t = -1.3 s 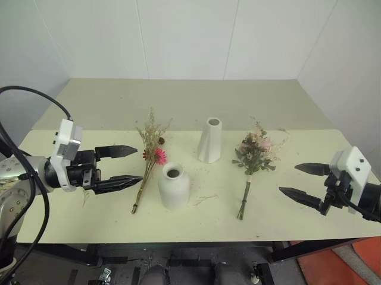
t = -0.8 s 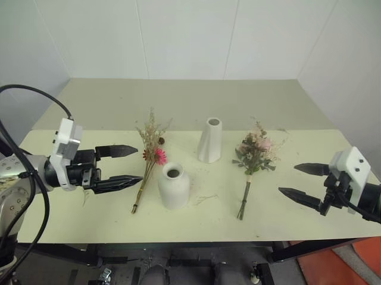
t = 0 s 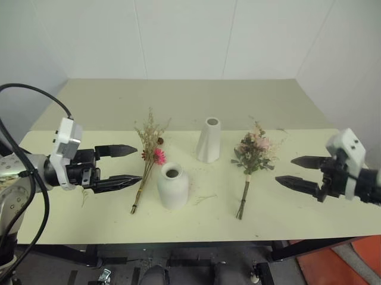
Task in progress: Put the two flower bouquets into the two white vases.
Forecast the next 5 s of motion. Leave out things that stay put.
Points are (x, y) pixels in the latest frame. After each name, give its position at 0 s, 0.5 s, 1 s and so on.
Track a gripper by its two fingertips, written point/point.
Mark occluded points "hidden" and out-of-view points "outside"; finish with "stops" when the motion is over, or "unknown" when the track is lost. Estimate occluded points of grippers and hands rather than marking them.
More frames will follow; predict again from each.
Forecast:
pale pink rose bouquet: (254, 159) (254, 159) (254, 159) (264, 122) (282, 59) (268, 27) (253, 18) (241, 34) (231, 52) (221, 70) (213, 81)
left gripper: (138, 150)/(142, 178) (141, 147)/(145, 175) (142, 147)/(146, 176) (143, 144)/(147, 173) (144, 140)/(148, 169) (145, 137)/(149, 165) (144, 137)/(149, 163) (144, 137)/(150, 164) (144, 138)/(150, 164) (142, 139)/(148, 165) (125, 156)/(144, 168)
right gripper: (291, 161)/(275, 178) (269, 171)/(254, 171) (255, 178)/(242, 176) (254, 150)/(247, 149) (260, 101)/(257, 102) (242, 67)/(239, 68) (227, 59)/(224, 61) (220, 77)/(217, 78) (215, 93)/(211, 94) (219, 105)/(209, 112) (238, 113)/(222, 131)

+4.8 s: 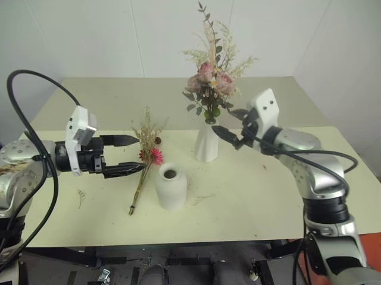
magenta daisy and dried grass bouquet: (147, 155) (150, 154) (153, 153) (153, 151) (153, 151) (134, 104) (121, 61) (145, 53) (172, 75) (172, 92) (173, 111)
left gripper: (140, 140)/(146, 165) (114, 173)/(143, 172) (125, 175)/(150, 174) (123, 168)/(148, 167) (137, 176)/(154, 174) (137, 135)/(146, 135) (141, 99)/(143, 100) (166, 98)/(169, 99) (185, 120)/(188, 121) (179, 132)/(182, 137) (164, 145)/(169, 157)
right gripper: (229, 112)/(211, 127) (248, 116)/(232, 138) (245, 123)/(231, 148) (245, 127)/(233, 153) (245, 125)/(234, 153) (247, 128)/(235, 155) (249, 130)/(237, 156) (251, 131)/(238, 157) (252, 133)/(241, 159) (253, 138)/(244, 165) (256, 143)/(248, 171)

